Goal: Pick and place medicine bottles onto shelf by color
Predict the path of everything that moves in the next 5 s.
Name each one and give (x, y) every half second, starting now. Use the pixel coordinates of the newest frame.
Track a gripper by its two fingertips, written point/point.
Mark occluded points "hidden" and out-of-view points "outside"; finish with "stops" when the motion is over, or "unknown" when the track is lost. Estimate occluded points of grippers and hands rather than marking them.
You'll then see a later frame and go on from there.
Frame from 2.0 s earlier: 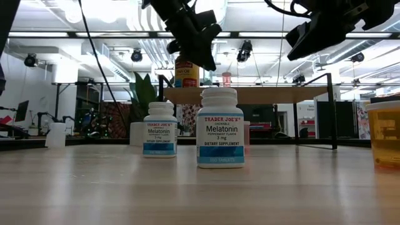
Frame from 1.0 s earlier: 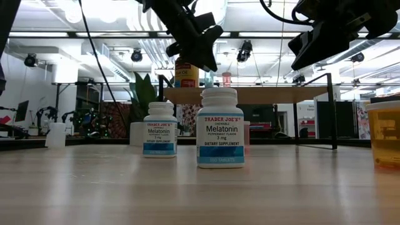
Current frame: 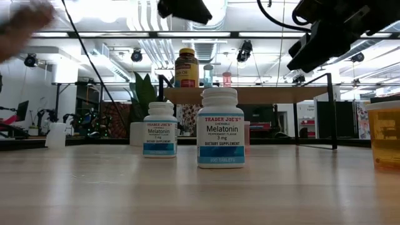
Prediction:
white and blue melatonin bottle: (160, 131) (160, 131) (160, 131) (160, 131) (160, 131) (158, 131) (158, 124) (173, 86) (223, 26) (252, 6) (263, 33)
robot's left gripper: (204, 22)/(207, 18) outside outside outside outside outside outside outside outside (152, 2)/outside (161, 0)/outside
robot's right gripper: (288, 68)/(288, 68) (264, 57)/(264, 57) (229, 46)/(228, 49) (177, 57)/(182, 62) (158, 92)/(166, 93) (151, 108)/(159, 110) (151, 114)/(157, 114) (169, 61)/(169, 67) (225, 2)/(218, 11) outside (262, 22)/(257, 27)

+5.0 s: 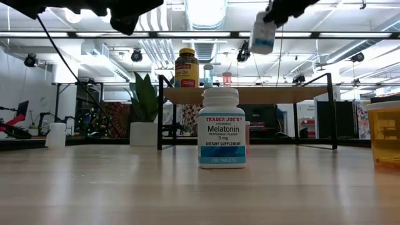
white and blue melatonin bottle: (263, 33) (251, 54) (244, 71) (242, 80) (243, 85) stops
robot's left gripper: (161, 0)/outside outside outside outside outside outside (163, 0)/outside (149, 43)/(149, 31) (96, 9)/(100, 0) (95, 25)/(101, 22) (76, 61)/(83, 62)
robot's right gripper: (262, 22)/(257, 27) (249, 44)/(247, 48) (240, 64)/(238, 67) (239, 74)/(237, 77) (241, 76)/(240, 79) (241, 77)/(240, 81) (242, 52)/(242, 58) (260, 1)/(254, 13) outside outside outside

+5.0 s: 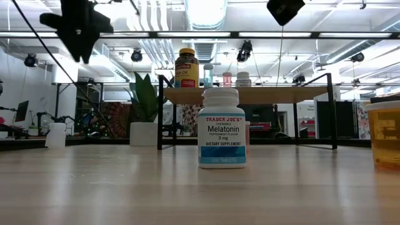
small plain white bottle: (56, 136) (56, 136) (56, 136) (56, 136) (56, 136) (56, 136) (63, 129) (83, 106) (112, 49) (139, 5) hidden
robot's left gripper: (76, 61)/(83, 62) (55, 82)/(63, 86) (53, 97)/(63, 100) (49, 109)/(64, 114) (50, 119)/(66, 124) (46, 126)/(59, 131) (50, 128)/(59, 131) (75, 101)/(83, 103) (104, 41)/(109, 36) outside outside
robot's right gripper: outside outside outside outside/(277, 1) outside/(277, 1) outside/(277, 1) outside/(277, 2) outside/(277, 2) outside/(277, 2) outside outside

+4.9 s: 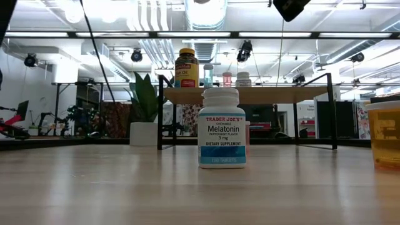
small plain white bottle: hidden (187, 39) (184, 64) (186, 72) (186, 75) stops
robot's left gripper: outside (180, 36)/(184, 32) (179, 60)/(183, 58) (179, 69)/(184, 67) (178, 70)/(184, 68) (176, 69)/(182, 67) (176, 26)/(181, 20) outside outside outside outside
robot's right gripper: outside outside outside outside outside outside outside outside outside (281, 5)/(267, 21) (257, 33)/(242, 53)

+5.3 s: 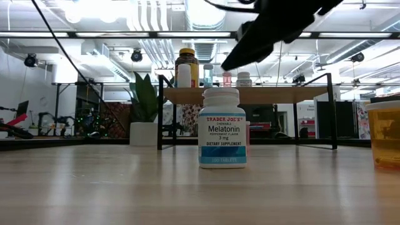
white and blue melatonin bottle: (221, 129) (221, 129) (221, 129) (221, 129) (232, 92) (248, 46) (260, 23) (255, 53) (254, 72) stops
robot's right gripper: (234, 55)/(223, 68) (223, 88)/(215, 94) (223, 100)/(216, 104) (222, 105)/(216, 108) (225, 100)/(219, 103) outside/(244, 12) (261, 7)/(256, 15) (256, 45)/(252, 50) (253, 61)/(250, 66) (255, 64)/(251, 68) (255, 63)/(251, 69)

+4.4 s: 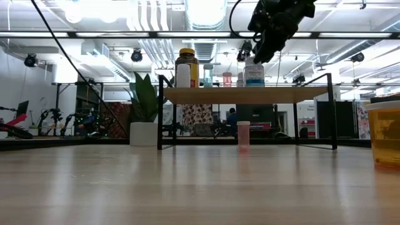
amber pill container with white lid: (392, 134) (392, 134) (392, 134) (392, 134) (392, 134) (392, 134) (392, 134) (392, 134) (392, 134) (384, 114) (365, 62)
robot's right gripper: (254, 63)/(251, 68) (255, 64)/(251, 69) (253, 44)/(249, 53) outside outside (378, 7)/(344, 37) outside/(371, 71) outside/(376, 107) outside/(382, 131) outside/(384, 127) outside/(375, 82)

